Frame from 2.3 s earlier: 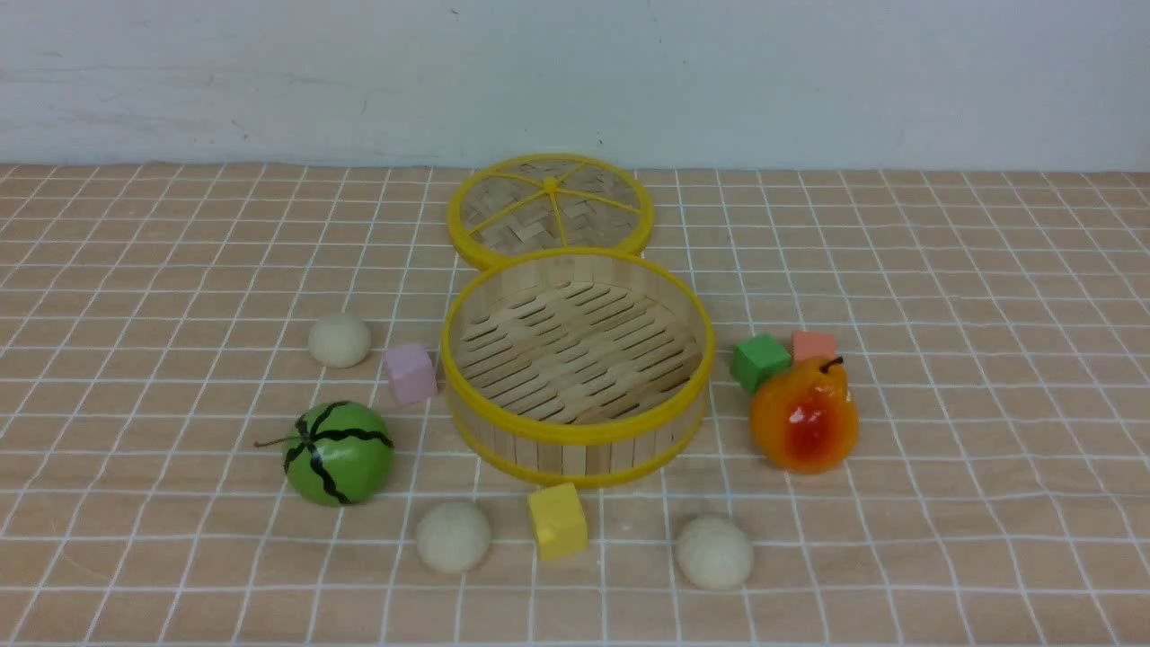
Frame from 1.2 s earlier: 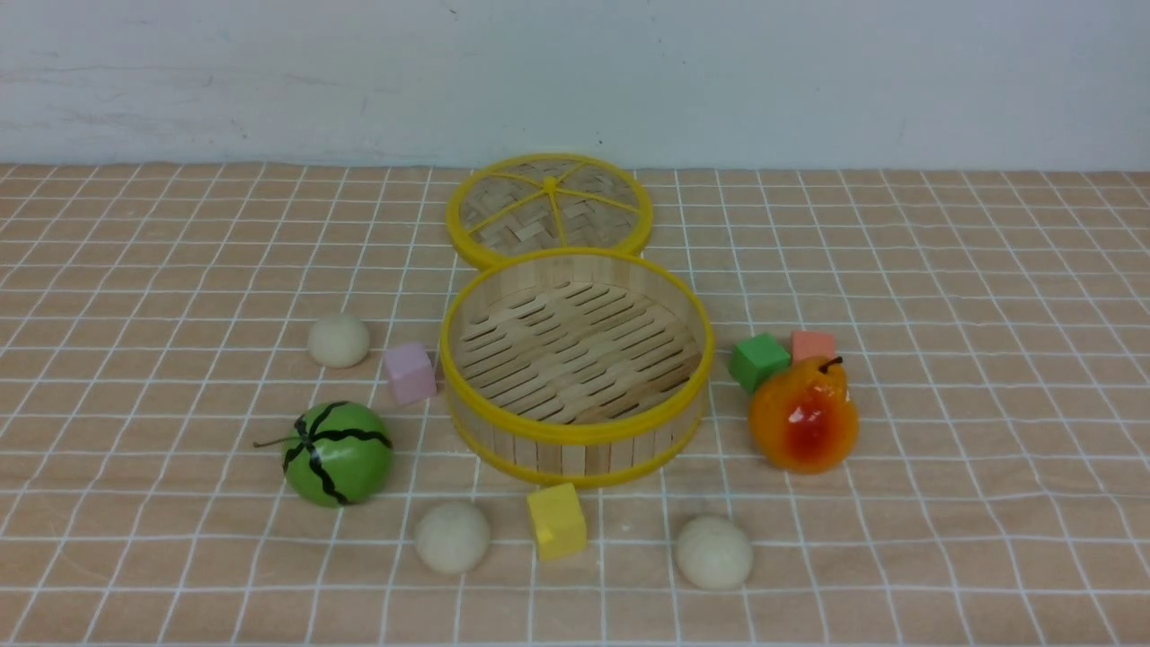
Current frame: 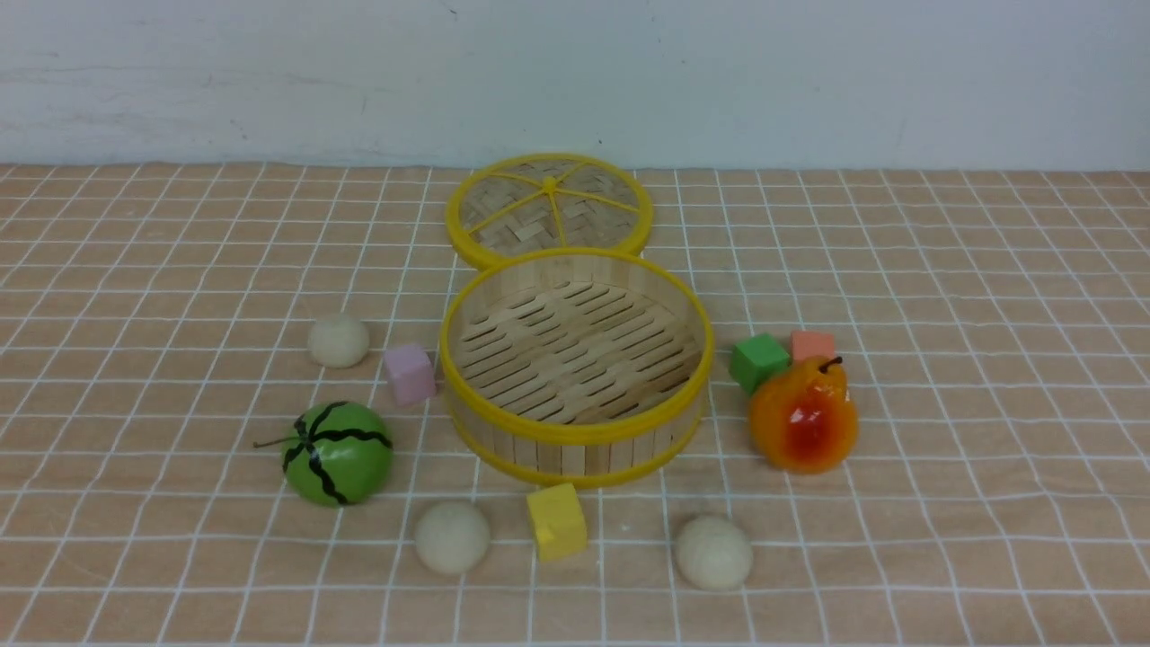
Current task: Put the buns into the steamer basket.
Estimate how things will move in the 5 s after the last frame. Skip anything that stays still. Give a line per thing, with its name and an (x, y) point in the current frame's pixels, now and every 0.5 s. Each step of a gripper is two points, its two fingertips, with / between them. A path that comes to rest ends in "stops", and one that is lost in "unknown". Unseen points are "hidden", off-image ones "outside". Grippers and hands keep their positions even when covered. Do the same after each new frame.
white bun: (453, 537) (453, 537) (453, 538) (453, 539) (453, 537) (474, 432) (530, 323) (553, 341) (555, 353) stops
robot's left gripper: outside (229, 400)/(262, 388) (405, 464)/(445, 462) (449, 500)/(487, 502) (464, 512)/(498, 515) (489, 448)/(489, 448) (576, 202)/(576, 202) (579, 339)/(583, 339) (526, 251)/(603, 257) (211, 119)/(303, 117) (299, 278)/(343, 268)

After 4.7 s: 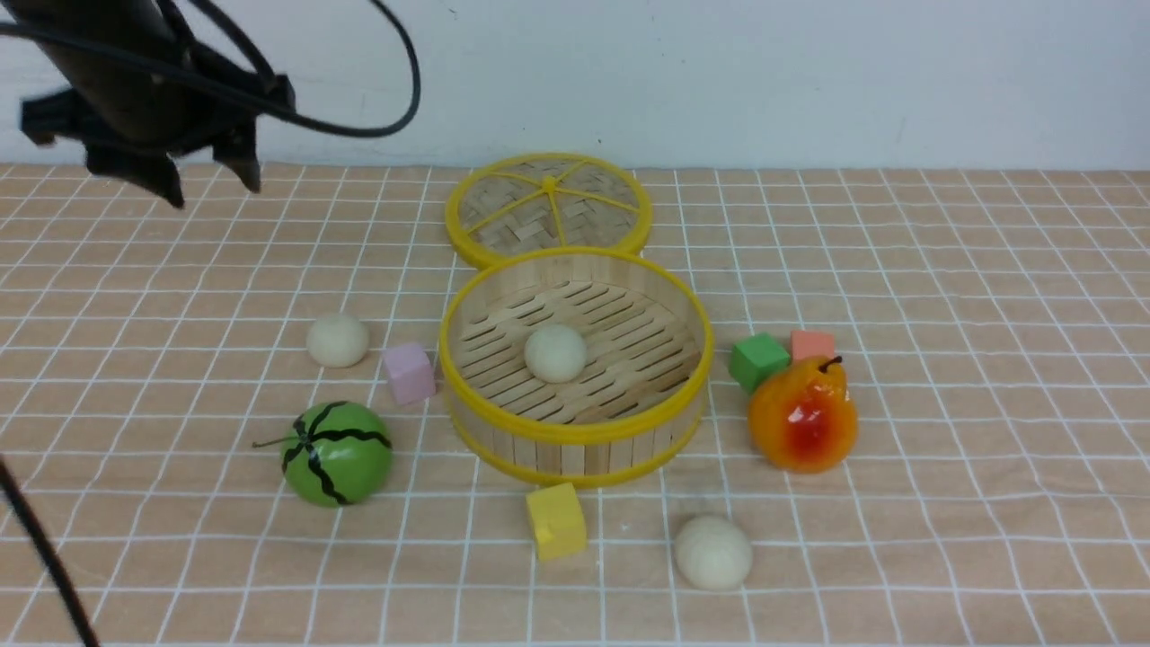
white bun: (338, 340) (338, 340) (338, 338) (373, 316) (525, 266) (541, 302) stops
robot's left gripper: (207, 180)/(277, 169) (319, 308)/(360, 299) (340, 323)/(369, 316) (372, 270)/(373, 270) (549, 254)/(552, 253) (536, 280)/(578, 275) (328, 5)/(390, 1) outside outside outside outside

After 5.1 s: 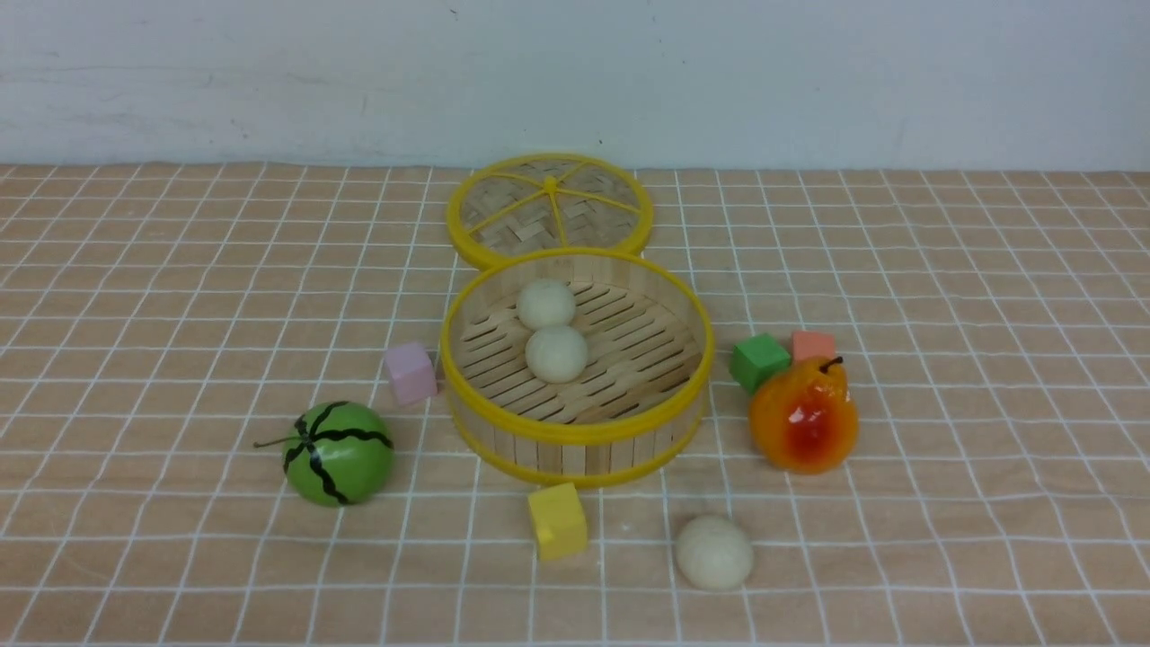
white bun: (713, 552) (713, 552) (713, 552) (713, 552) (713, 552) (713, 552) (713, 552) (713, 552) (713, 540) (712, 528) (645, 274)
robot's right gripper: outside outside outside outside outside outside (1024, 298)/(1066, 304) (728, 464)/(762, 450) (687, 547)/(719, 534) (704, 535)/(706, 534) (642, 244)/(645, 243)

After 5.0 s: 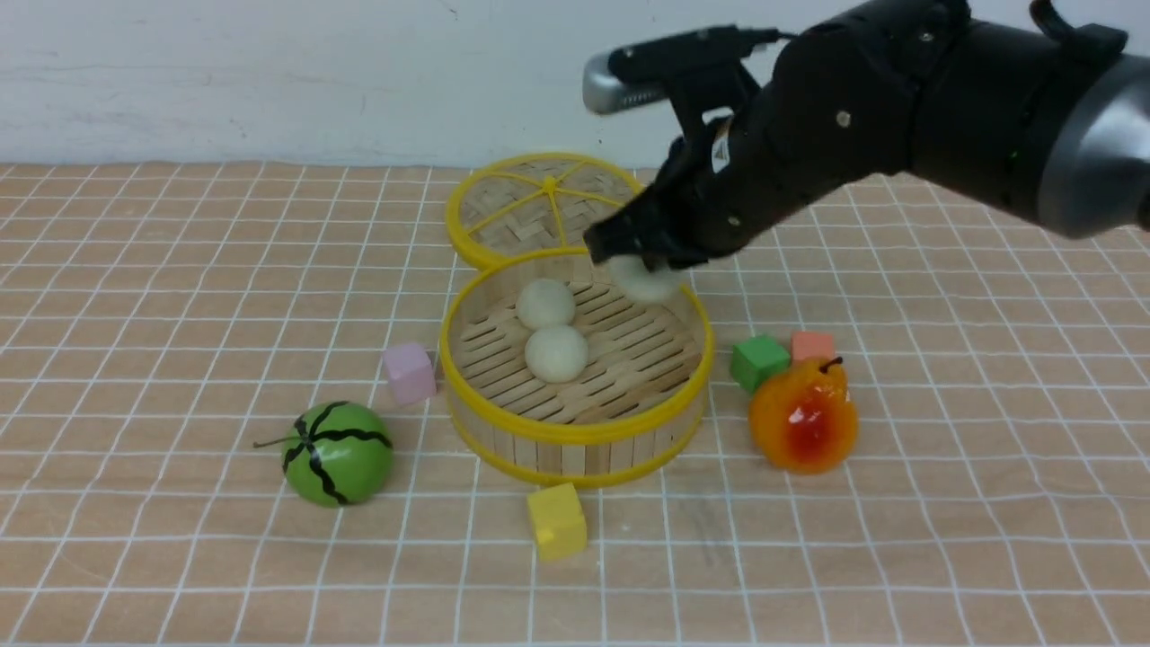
white bun: (645, 271) (650, 317) (652, 338) stops
robot's right gripper: (643, 250)/(646, 249) (646, 336)/(662, 333) (681, 232)/(749, 221) (1016, 196)/(1016, 196) (1035, 518)/(1036, 518) (1060, 458)/(1062, 458) outside outside stops

